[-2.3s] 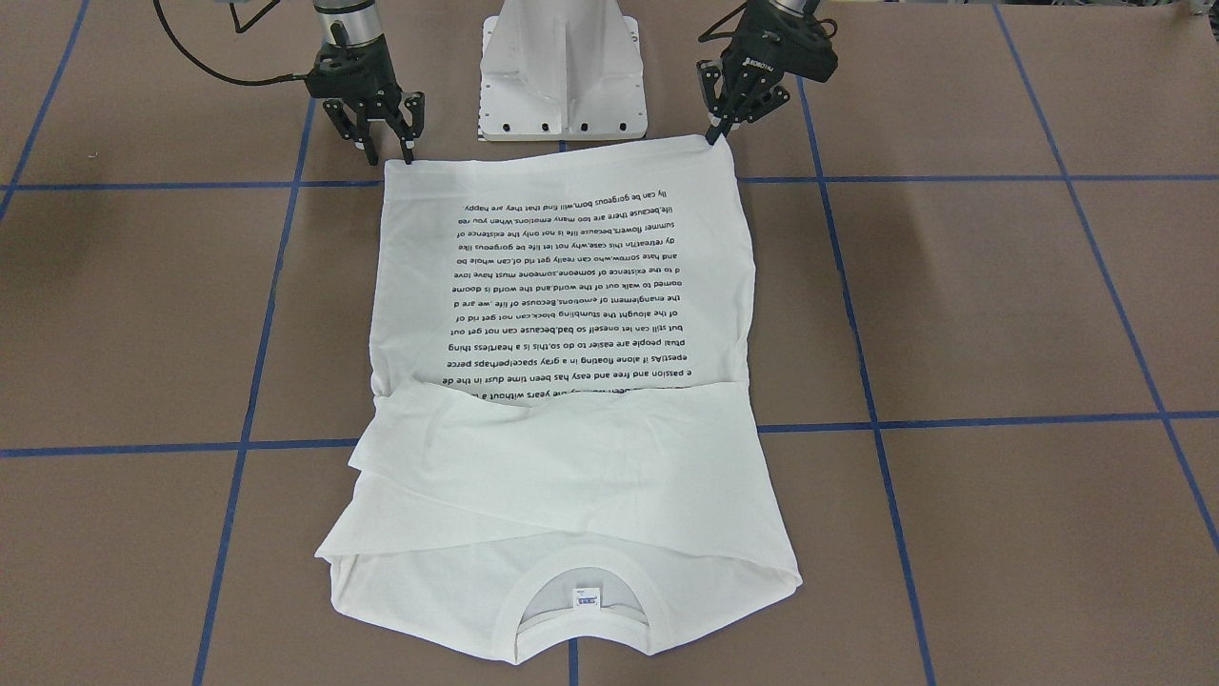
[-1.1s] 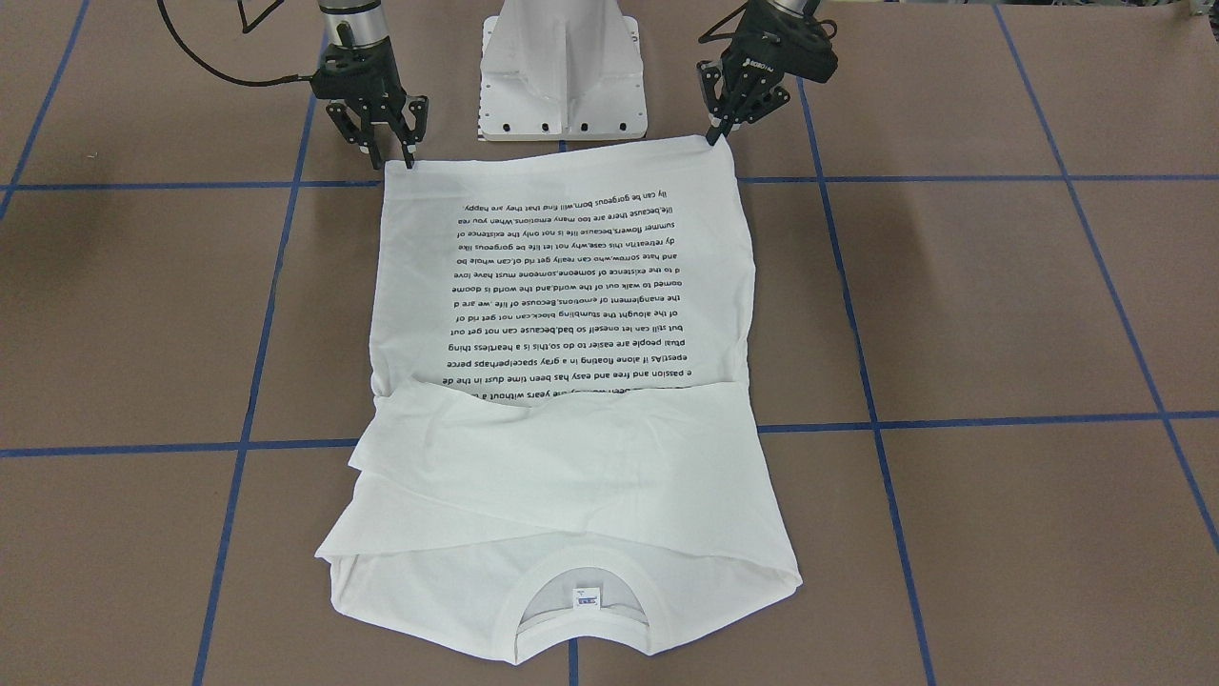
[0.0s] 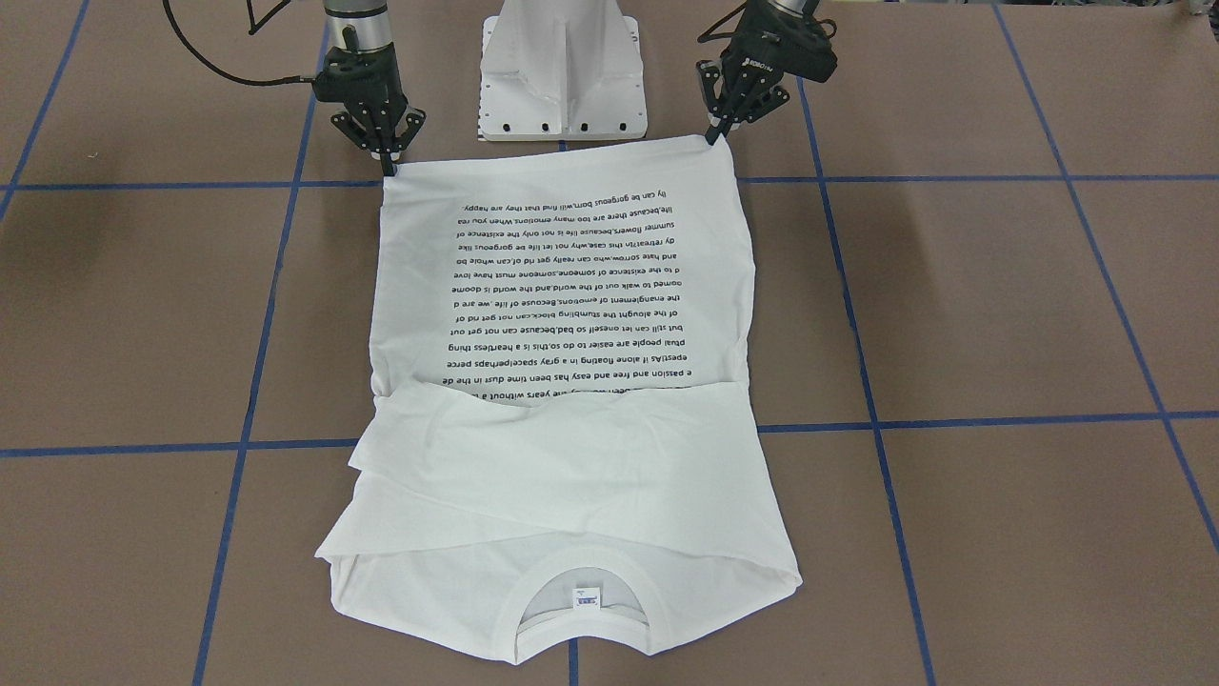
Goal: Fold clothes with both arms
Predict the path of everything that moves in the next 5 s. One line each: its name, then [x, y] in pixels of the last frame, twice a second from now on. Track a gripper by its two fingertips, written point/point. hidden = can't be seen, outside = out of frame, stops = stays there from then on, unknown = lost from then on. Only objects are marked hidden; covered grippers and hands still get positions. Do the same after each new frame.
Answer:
white T-shirt: [564, 404] [566, 356] [568, 307] [570, 274] [572, 315] [574, 353] [577, 388] [579, 398] stops
robot's left gripper: [712, 145]/[710, 144] [715, 126]/[713, 126] [743, 20]/[740, 19] [741, 40]/[739, 39] [752, 134]/[749, 133] [805, 215]/[802, 215] [797, 297]/[794, 296] [774, 390]/[771, 390] [780, 473]/[777, 473] [776, 479]/[773, 480] [790, 453]/[751, 447]
robot's right gripper: [392, 176]/[392, 176] [387, 147]/[386, 147] [363, 42]/[362, 42] [337, 39]/[335, 39] [306, 100]/[304, 100] [329, 200]/[328, 200] [336, 283]/[335, 283] [379, 405]/[378, 405] [395, 478]/[394, 478] [384, 475]/[383, 475] [406, 471]/[352, 461]

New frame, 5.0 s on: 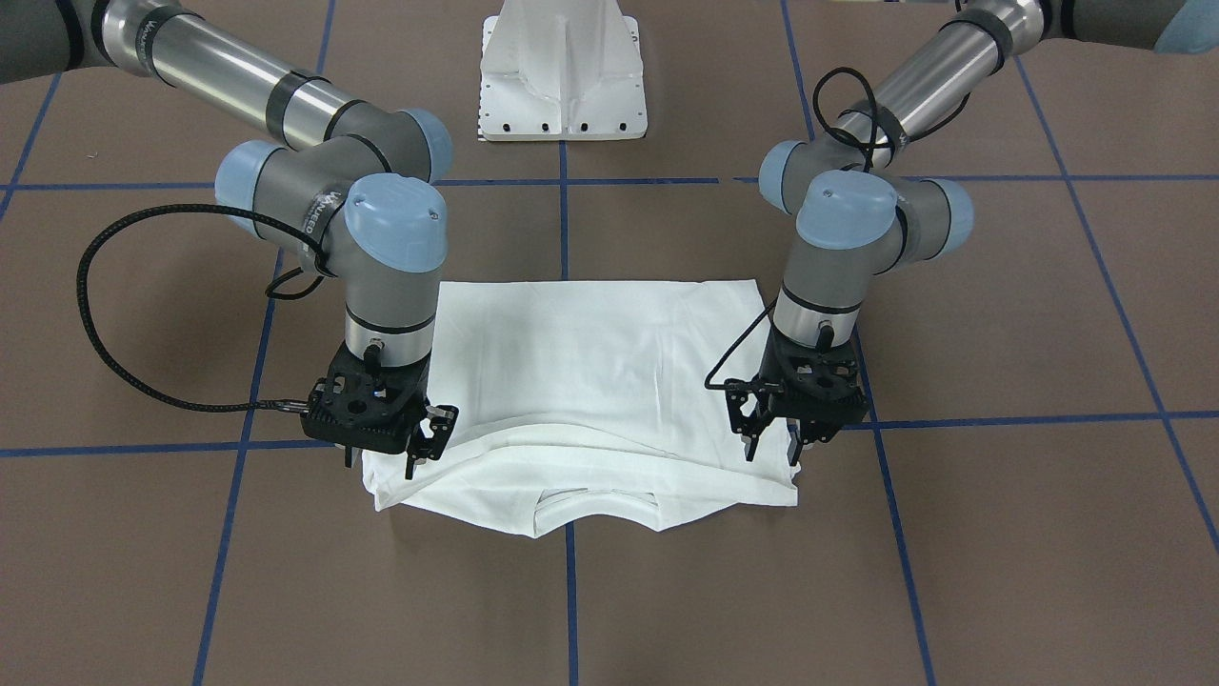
white T-shirt: [585, 400] [583, 401] [581, 402] [585, 402] [594, 400] [667, 431] [734, 467] [747, 492] [761, 517] stops
robot's left gripper: [786, 460]/[754, 456] [825, 372]/[760, 354] [786, 326]/[730, 309] [745, 313]/[725, 307] [749, 309]/[747, 308] [855, 376]/[852, 375] [949, 548]/[945, 548] [934, 651]/[930, 651] [1001, 625]/[942, 611] [1061, 561]/[968, 539] [1132, 523]/[1040, 508]
robot's right gripper: [405, 472]/[357, 463] [391, 442]/[309, 433] [393, 434]/[311, 425] [397, 432]/[315, 424] [397, 432]/[316, 423] [399, 432]/[318, 423] [407, 428]/[325, 420] [423, 413]/[341, 408] [507, 414]/[427, 404] [637, 462]/[561, 457] [699, 459]/[632, 464]

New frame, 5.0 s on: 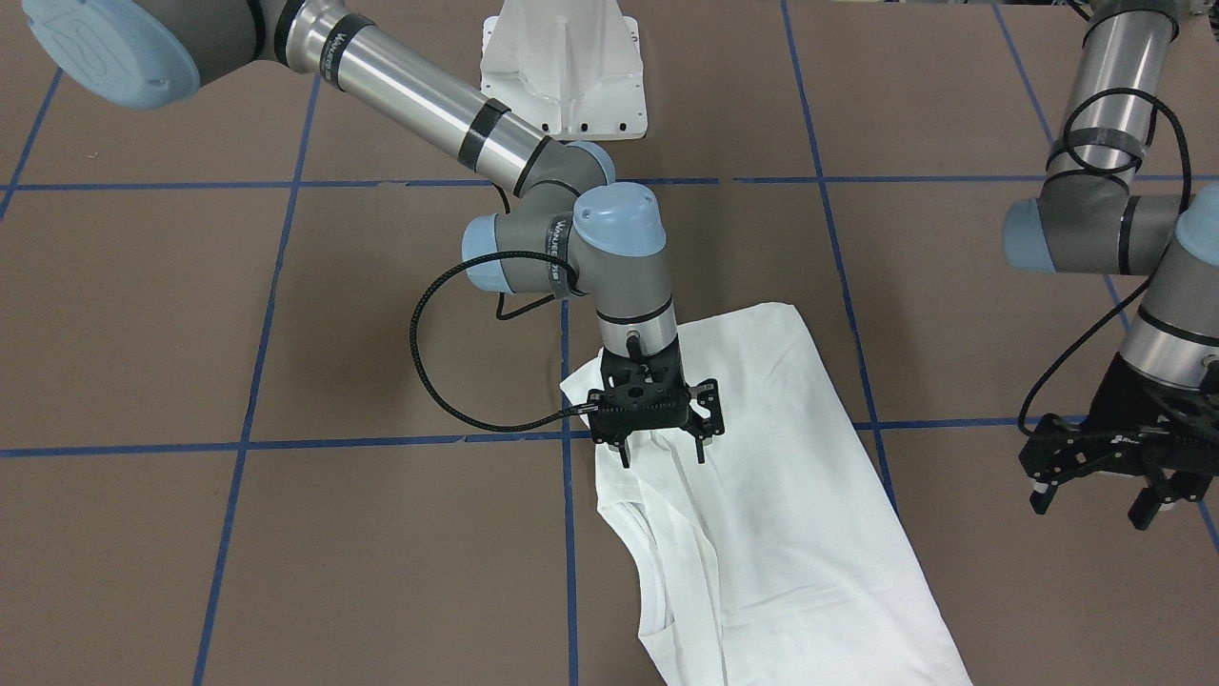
white T-shirt: [764, 522] [764, 522] [764, 522] [764, 522] [764, 523] [759, 522] [748, 519] [737, 515] stops
robot's left gripper: [1127, 525]/[1035, 509] [1154, 512]/[1061, 499] [1174, 497]/[1081, 485] [1182, 492]/[1088, 481] [1182, 492]/[1089, 481] [1180, 491]/[1087, 480] [1169, 489]/[1078, 476] [1154, 484]/[1065, 469] stops
robot's right gripper: [697, 459]/[630, 463] [688, 473]/[627, 481] [684, 477]/[625, 485] [671, 478]/[621, 485] [654, 482]/[650, 483] [588, 468]/[584, 468] [603, 458]/[550, 465] [621, 398]/[552, 392] [619, 363]/[563, 344] [621, 352]/[570, 333] [612, 353]/[585, 343]

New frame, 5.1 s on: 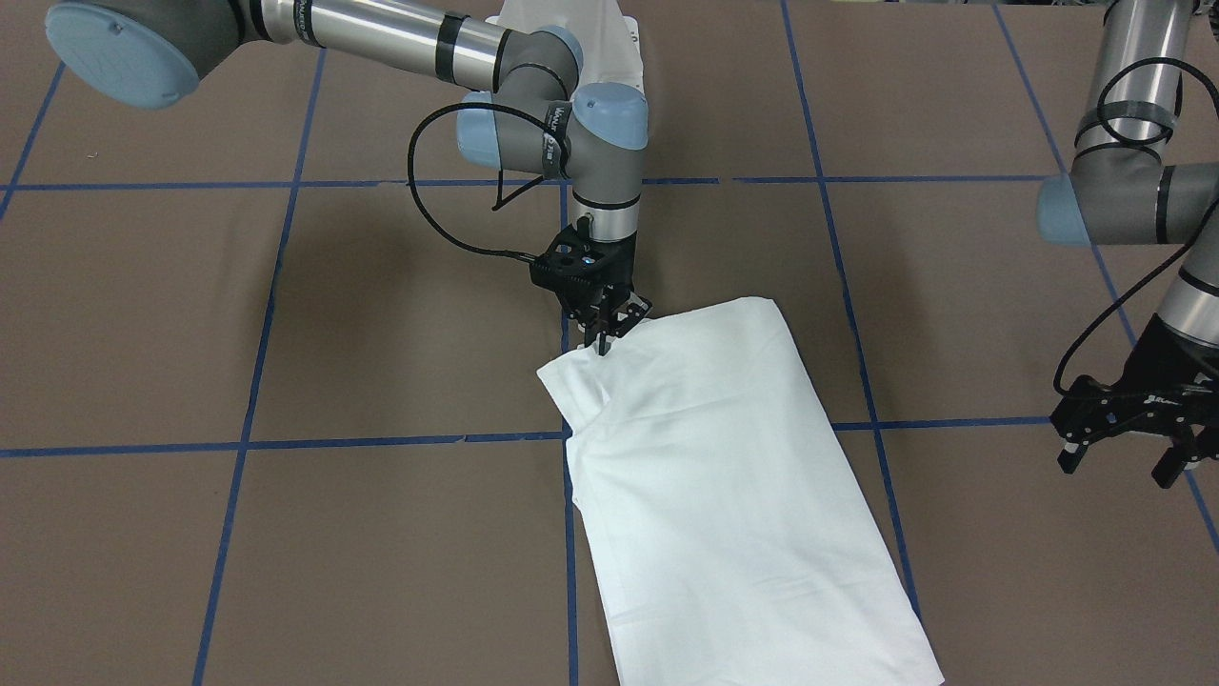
white T-shirt: [729, 513] [729, 513] [729, 513] [729, 513] [729, 513] [729, 513] [729, 513] [728, 509] [726, 503] [713, 483] [666, 405]
robot's left gripper: [1156, 482]/[1067, 468] [1149, 480]/[1062, 465] [1110, 455]/[1027, 437] [987, 377]/[922, 368] [824, 333]/[779, 337] [782, 333]/[750, 337] [790, 330]/[757, 335] [783, 325]/[752, 330] [760, 323]/[755, 323] [723, 276]/[722, 276] [666, 202]/[664, 202]
robot's right gripper: [606, 353]/[590, 346] [599, 352]/[598, 352] [612, 345]/[611, 344] [614, 343]/[613, 342] [612, 343]/[611, 343] [612, 343]/[611, 342] [610, 342]/[609, 342] [609, 343]/[608, 342] [608, 343]/[607, 343] [564, 323]/[563, 323] [511, 212]/[511, 212]

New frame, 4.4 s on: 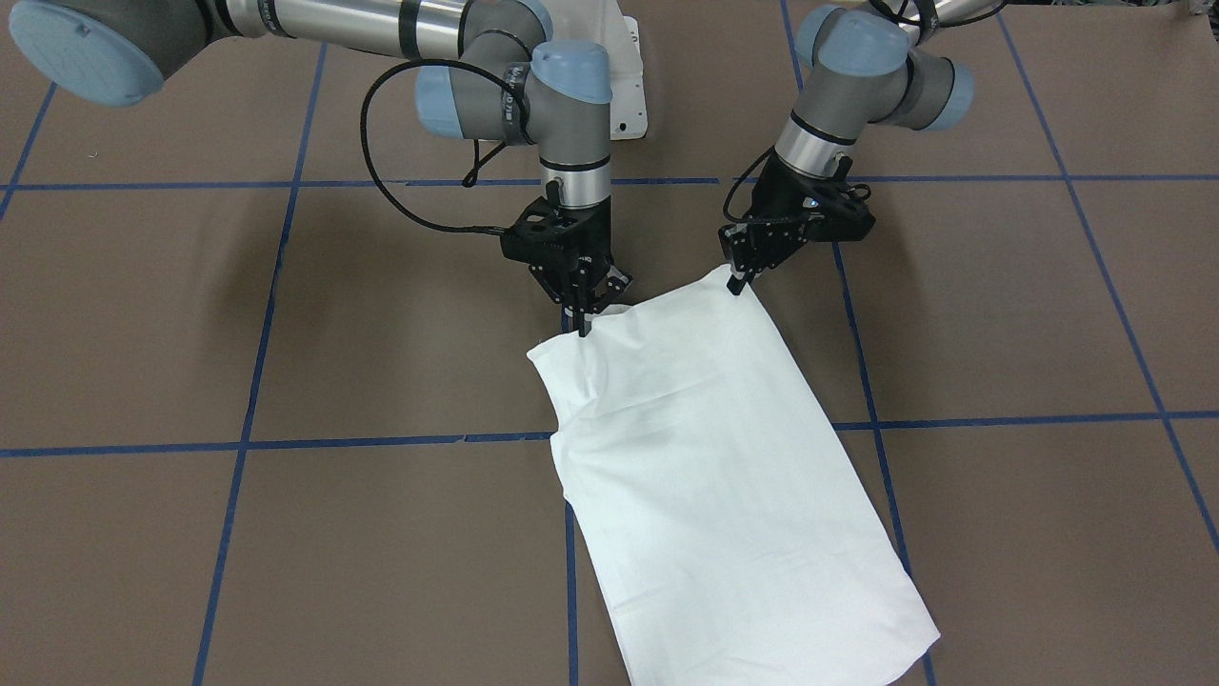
white T-shirt: [724, 499] [676, 422] [628, 345] [624, 335] [635, 349] [653, 377] [673, 410] [685, 428] stops
robot's left gripper: [734, 292]/[733, 292] [678, 220]/[677, 220] [641, 136]/[640, 136] [648, 120]/[647, 120] [699, 200]/[697, 200] [769, 317]/[767, 317] [802, 412]/[800, 412] [799, 479]/[797, 479] [890, 479]/[836, 477] [973, 466]/[892, 456] [979, 466]/[898, 456]
robot's right gripper: [582, 333]/[581, 333] [516, 238]/[515, 238] [505, 163]/[503, 163] [526, 177]/[525, 177] [563, 242]/[562, 242] [616, 343]/[615, 343] [620, 404]/[619, 404] [613, 419]/[612, 419] [664, 419]/[617, 410] [680, 402]/[608, 390] [640, 436]/[571, 423]

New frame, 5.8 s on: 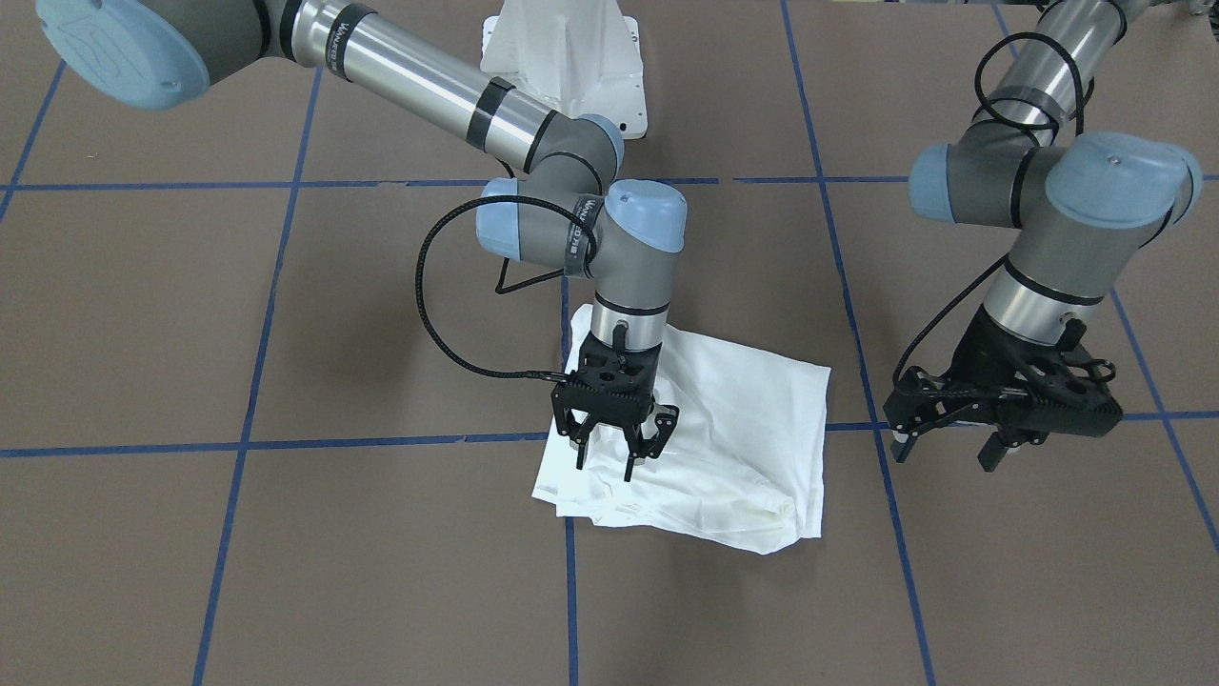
robot's left gripper: [980, 465]/[899, 456] [979, 464]/[898, 455] [982, 463]/[901, 454] [983, 462]/[902, 453] [983, 454]/[903, 446] [982, 440]/[902, 429] [1090, 388]/[999, 369] outside outside outside outside
robot's right gripper: [627, 477]/[582, 465] [626, 467]/[589, 456] [607, 466]/[605, 466] [573, 502]/[571, 501] [583, 511]/[558, 506] [627, 478]/[550, 467] [512, 440]/[423, 439] [164, 430]/[61, 454] outside outside outside

